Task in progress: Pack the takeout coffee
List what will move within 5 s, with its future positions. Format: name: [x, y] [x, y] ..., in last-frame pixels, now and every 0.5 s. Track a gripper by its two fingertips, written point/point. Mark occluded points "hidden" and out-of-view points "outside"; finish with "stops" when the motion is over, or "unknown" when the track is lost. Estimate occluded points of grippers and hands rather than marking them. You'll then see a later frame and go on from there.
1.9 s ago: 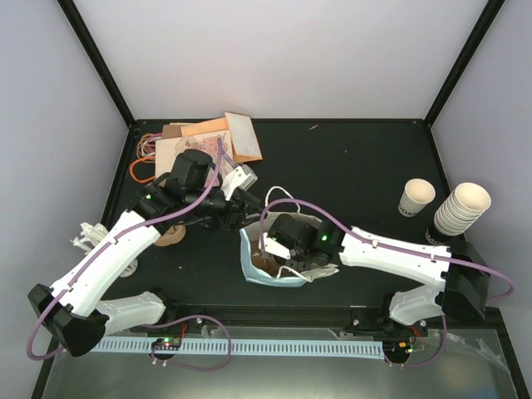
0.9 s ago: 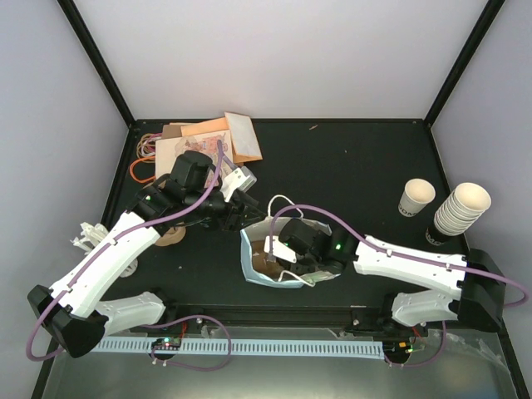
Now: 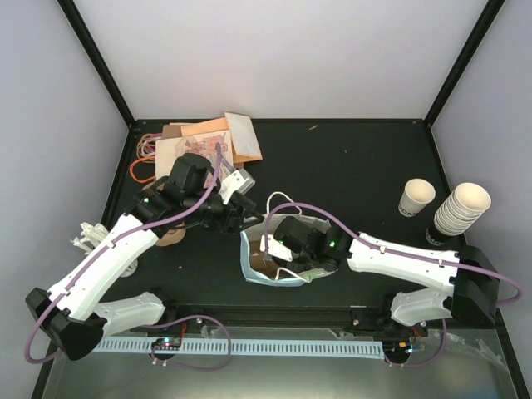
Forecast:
light blue paper bag: [286, 250] [286, 250] [287, 252] [293, 254] [298, 256] [298, 261] [299, 266] [285, 254] [280, 237] [280, 231] [286, 238]
black lidded coffee cup: hidden hidden [296, 266] [301, 267] [306, 267] [308, 268] [309, 268] [294, 258] [286, 234] [286, 226] [293, 229]
brown pulp cup carrier: [278, 259] [278, 259] [279, 262] [284, 266] [288, 271] hidden hidden [278, 265] [274, 237] [274, 228] [276, 230]
left gripper: [260, 221]/[263, 216] [260, 221]/[263, 216] [259, 225]/[262, 220] [262, 229]/[265, 224] [266, 229]/[269, 224] [264, 226]/[267, 221] [263, 225]/[265, 220] [258, 223]/[260, 218] [244, 219]/[248, 213] stops
right gripper: [290, 270]/[296, 247] [290, 270]/[296, 247] [293, 275]/[299, 251] [298, 277]/[304, 253] [302, 278]/[308, 254] [305, 278]/[311, 253] [304, 275]/[312, 251] [305, 266]/[313, 245] [323, 237]/[316, 213] [313, 241]/[308, 222] [321, 255]/[316, 238]

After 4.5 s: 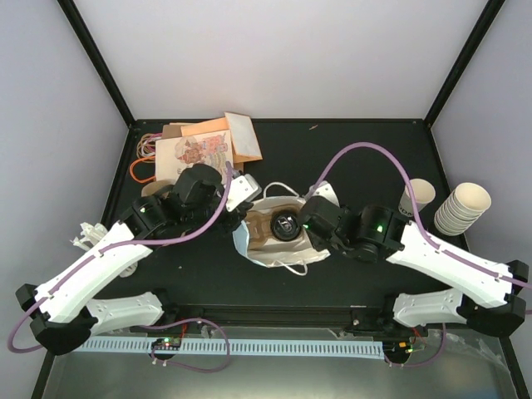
light blue paper bag: [280, 231] [286, 238] [287, 251] [288, 241] [292, 219] [287, 211] [282, 201] [277, 192] stops
black lidded coffee cup: [286, 225] [293, 230] [293, 243] [302, 235] [303, 218] [298, 213] [293, 206] [288, 197] stops
brown pulp cup carrier: [274, 228] [276, 230] hidden [284, 233] [286, 216] [283, 215] [279, 212] [276, 209] stops
left gripper: [244, 219]/[248, 214] [246, 222]/[250, 216] [258, 243]/[262, 238] [259, 229]/[263, 224] [264, 199]/[268, 193] [264, 202]/[270, 194] [258, 199]/[266, 190] [242, 190]/[251, 174] [213, 215]/[214, 193] [213, 224]/[215, 203] [206, 225]/[217, 205]
right gripper: [313, 242]/[308, 223] [321, 256]/[317, 239] [318, 275]/[317, 259] [326, 256]/[323, 242] [330, 229]/[325, 213] [321, 213]/[315, 197] [317, 203]/[311, 183] [330, 202]/[326, 176] [334, 220]/[332, 193] [330, 236]/[327, 213] [328, 243]/[325, 221]

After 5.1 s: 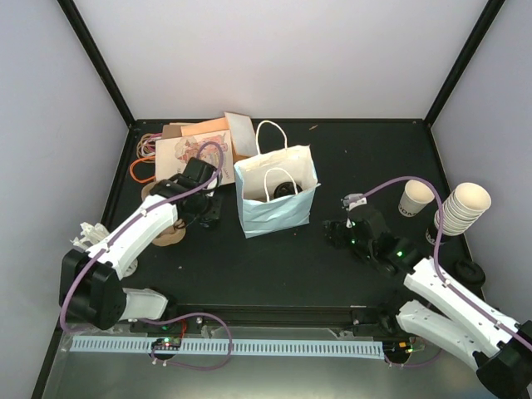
left gripper: [204, 224]/[218, 205] [199, 221]/[220, 207] [198, 221]/[219, 207] [195, 220]/[218, 209] [193, 218]/[216, 211] [192, 215]/[216, 209] [191, 214]/[214, 209] [209, 252]/[228, 237] [259, 285]/[271, 259] [297, 289]/[304, 260] [306, 288]/[310, 256]
right gripper: [327, 244]/[324, 222] [326, 245]/[322, 223] [326, 245]/[322, 223] [326, 245]/[322, 223] [325, 245]/[322, 223] [325, 245]/[321, 224] [324, 245]/[321, 224] [325, 245]/[322, 222] [332, 241]/[329, 218] [339, 237]/[339, 213] [343, 237]/[348, 213]

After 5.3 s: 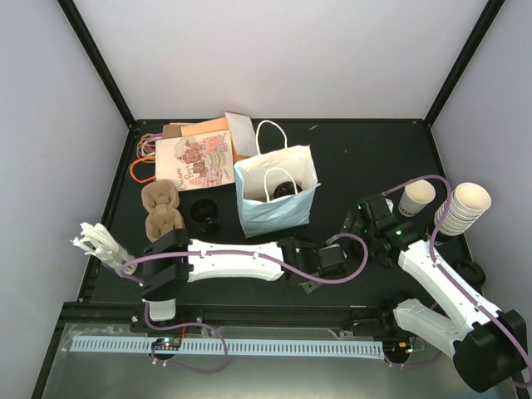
left gripper: [309, 288]/[312, 253] [314, 290]/[315, 249] [290, 261]/[295, 237] [264, 256]/[273, 234] [268, 259]/[276, 236] [269, 259]/[277, 237] [270, 260]/[277, 237] [272, 261]/[279, 238] stops
right gripper: [343, 238]/[350, 214] [344, 238]/[350, 214] [346, 236]/[353, 214] [345, 236]/[352, 214] [349, 239]/[356, 218] [355, 248]/[355, 224] [359, 256]/[353, 230] [359, 257]/[352, 231] [360, 257]/[354, 231] [357, 255]/[354, 230] [348, 253]/[349, 227]

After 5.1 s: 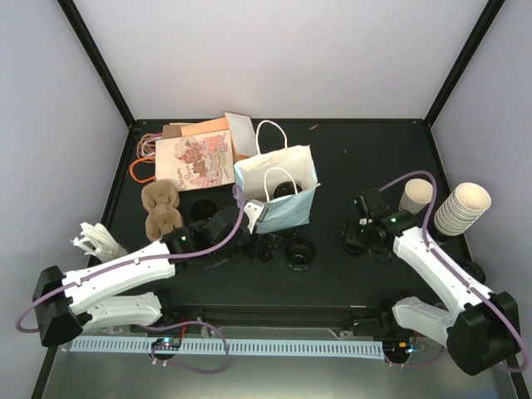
black paper cup: [300, 253] [300, 253] [300, 253] [300, 253] [300, 253] [300, 253] hidden hidden hidden [291, 263] [290, 266]
black plastic lid: [353, 244] [340, 253] [324, 258] [312, 253] [304, 253] [302, 253] hidden hidden hidden hidden hidden
left gripper: [274, 261]/[282, 239] [273, 258]/[281, 236] [273, 259]/[280, 237] [278, 264]/[282, 241] [278, 261]/[281, 239] [278, 260]/[281, 238] [279, 259]/[283, 237] [281, 259]/[284, 237] [284, 259]/[286, 237] stops
right gripper: [345, 252]/[348, 227] [332, 262]/[334, 237] [320, 273]/[315, 248] [311, 269]/[304, 242] [305, 271]/[296, 243] [303, 271]/[294, 243] [300, 271]/[290, 245] [296, 271]/[286, 248] [294, 272]/[282, 250] [291, 275]/[280, 254] [288, 281]/[278, 259]

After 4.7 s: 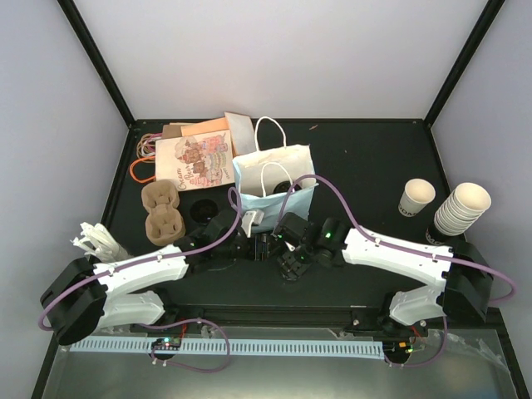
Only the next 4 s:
left gripper: [285, 260]/[287, 238] [283, 265]/[284, 243] [280, 270]/[281, 248] [278, 274]/[279, 252] [278, 276]/[278, 254] [279, 275]/[280, 253] [282, 274]/[283, 251] stops
right gripper: [289, 278]/[279, 256] [287, 283]/[276, 262] [286, 288]/[274, 267] stops

